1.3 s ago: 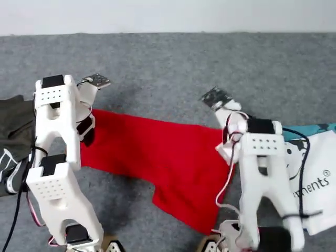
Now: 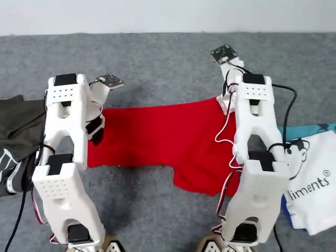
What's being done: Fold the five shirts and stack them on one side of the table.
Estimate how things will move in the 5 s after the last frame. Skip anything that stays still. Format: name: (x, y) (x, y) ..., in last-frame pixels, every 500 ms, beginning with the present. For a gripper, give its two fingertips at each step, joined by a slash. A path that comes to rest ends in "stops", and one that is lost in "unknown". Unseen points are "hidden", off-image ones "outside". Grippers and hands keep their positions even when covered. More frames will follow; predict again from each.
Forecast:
red shirt: (172, 143) (172, 143) (172, 144) (172, 144) (172, 144) (171, 143) (167, 139) (163, 136) (161, 134) stops
left gripper: (93, 144)/(97, 144) (91, 140)/(96, 141) (88, 137)/(95, 137) (86, 134)/(94, 135) (86, 134)/(94, 135) (86, 134)/(94, 135) (86, 134)/(94, 135) (86, 134)/(94, 135) (86, 135)/(94, 136) (86, 137)/(94, 139) (85, 140)/(94, 142)
right gripper: (227, 110)/(230, 109) (223, 137)/(227, 131) (219, 163)/(224, 154) (216, 185)/(221, 174) (212, 192)/(216, 184) (211, 185)/(212, 182) (207, 165)/(208, 161) (203, 144)/(204, 141) (198, 130)/(200, 124) (194, 124)/(199, 115) (188, 127)/(195, 115)

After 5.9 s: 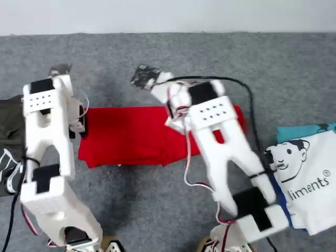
red shirt: (160, 134) (162, 134) (163, 134) (165, 134) (181, 133) (196, 131) (202, 127) (202, 129) stops
left gripper: (78, 138)/(84, 137) (87, 137)/(93, 136) (97, 136)/(101, 136) (106, 135)/(110, 135) (153, 118)/(157, 120) (196, 119)/(199, 121) (220, 122)/(225, 124) (223, 111)/(237, 113) (225, 101)/(249, 102) (209, 94)/(232, 96) (171, 99)/(181, 103)
right gripper: (177, 121)/(186, 108) (199, 120)/(209, 108) (221, 118)/(232, 108) (243, 117)/(255, 108) (271, 127)/(283, 120) (284, 131)/(296, 126) (293, 135)/(305, 130) (291, 135)/(303, 131) (290, 136)/(302, 131) (270, 136)/(282, 131) (223, 135)/(232, 129)

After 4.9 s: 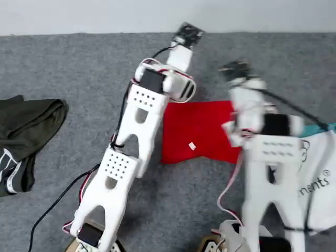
red shirt: (202, 131) (202, 131) (202, 131) (202, 131) (202, 132) (203, 134) (203, 136) (203, 136) (203, 135) (203, 132) (220, 118)
left gripper: (172, 92)/(184, 97) (169, 113)/(175, 116) (168, 115)/(174, 117) (168, 115)/(174, 117) (168, 115)/(174, 117) (169, 115)/(174, 118) (169, 116)/(175, 118) (169, 116)/(174, 118) (169, 108)/(178, 111) (170, 96)/(186, 100) (170, 93)/(187, 98)
right gripper: (233, 136)/(243, 130) (202, 137)/(209, 132) (202, 144)/(208, 140) (206, 144)/(212, 140) (212, 146)/(218, 142) (228, 156)/(233, 153) (243, 167)/(249, 163) (232, 157)/(241, 151) (223, 138)/(233, 132) (221, 130)/(226, 127) (236, 113)/(240, 111)

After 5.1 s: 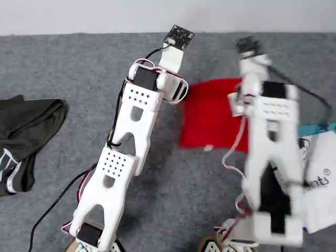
red shirt: (225, 115) (303, 140) (316, 165) (317, 171) stops
left gripper: (170, 93)/(187, 98) (170, 95)/(187, 100) (171, 107)/(186, 112) (174, 123)/(187, 128) (174, 123)/(187, 128) (174, 123)/(187, 128) (174, 123)/(187, 128) (174, 123)/(187, 128) (128, 115)/(140, 115) (70, 104)/(82, 98) (12, 94)/(24, 82)
right gripper: (240, 109)/(244, 107) (310, 137)/(312, 138) (335, 176)/(335, 180) outside (297, 186)/(311, 191) (290, 186)/(305, 189) (287, 186)/(302, 188) (285, 185)/(300, 187) stops

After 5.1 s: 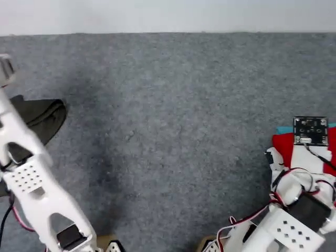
dark olive printed shirt: (18, 139) (18, 139) (20, 137) (40, 123) (139, 90) (166, 81) (117, 93) (135, 119) (158, 130) (156, 129) (155, 123)
left gripper: (0, 92)/(13, 79) outside outside (43, 110)/(47, 109) (133, 79)/(139, 80) (150, 71)/(155, 73) (114, 75)/(119, 75) (143, 98)/(152, 100) (113, 94)/(141, 84) (44, 94)/(81, 68) (23, 113)/(51, 80)
right gripper: (284, 185)/(299, 186) (284, 185)/(299, 186) (284, 185)/(299, 186) (284, 185)/(299, 186) (284, 185)/(299, 186) (284, 185)/(299, 186) (284, 185)/(299, 186) (284, 185)/(299, 186) (257, 179)/(271, 174) (206, 161)/(216, 154) (172, 127)/(177, 122)

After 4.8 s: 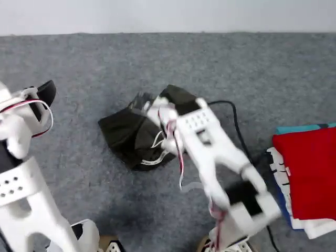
dark olive printed shirt: (156, 129) (152, 114) (159, 112) (159, 112) (160, 112) (163, 102) (168, 101) (188, 116) (209, 132) (222, 144) (232, 157)
left gripper: (24, 113)/(52, 81) (23, 114)/(50, 80) (24, 117)/(52, 83) (25, 118)/(53, 86) (25, 118)/(53, 86) (25, 118)/(53, 86) (36, 119)/(66, 90) (65, 122)/(98, 100) (94, 124)/(130, 110) (105, 125)/(143, 115) (103, 126)/(140, 116)
right gripper: (172, 146)/(178, 140) (172, 99)/(175, 96) (156, 100)/(166, 91) (107, 144)/(112, 131) (116, 137)/(119, 133) (127, 106)/(131, 102) (160, 92)/(164, 89) (215, 114)/(219, 112) (270, 135)/(274, 134) (287, 150)/(296, 148) (220, 141)/(235, 131)

